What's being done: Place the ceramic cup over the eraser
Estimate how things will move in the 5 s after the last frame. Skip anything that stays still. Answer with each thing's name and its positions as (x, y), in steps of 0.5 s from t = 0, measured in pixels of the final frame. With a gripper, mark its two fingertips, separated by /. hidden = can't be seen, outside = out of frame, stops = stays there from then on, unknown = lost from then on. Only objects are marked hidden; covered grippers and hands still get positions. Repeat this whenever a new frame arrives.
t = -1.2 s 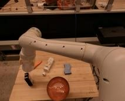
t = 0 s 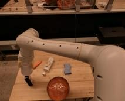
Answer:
white ceramic cup: (27, 68) (27, 69) (27, 69) (27, 70) (27, 71) (27, 72) (27, 72) (27, 73) (27, 74) (27, 74) (27, 75)
robot's right gripper: (24, 68)/(22, 68) (25, 70)/(23, 70) (24, 72)/(21, 72) (25, 73)/(21, 74) (23, 73)/(22, 73) (23, 73)/(22, 73) (24, 73)/(22, 73) (24, 74)/(22, 74) (24, 74)/(23, 74) stops

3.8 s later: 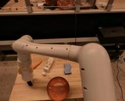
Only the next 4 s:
white ceramic cup: (27, 73) (27, 74) (27, 75) (27, 75) (27, 76) (27, 76) (27, 77) stops
robot's right gripper: (24, 74)/(23, 74) (24, 74)/(23, 74) (24, 75)/(23, 75) (26, 75)/(22, 75) (27, 74)/(21, 75) (29, 74)/(19, 75) (29, 74)/(19, 75) (32, 73)/(16, 75) (33, 72)/(16, 75)

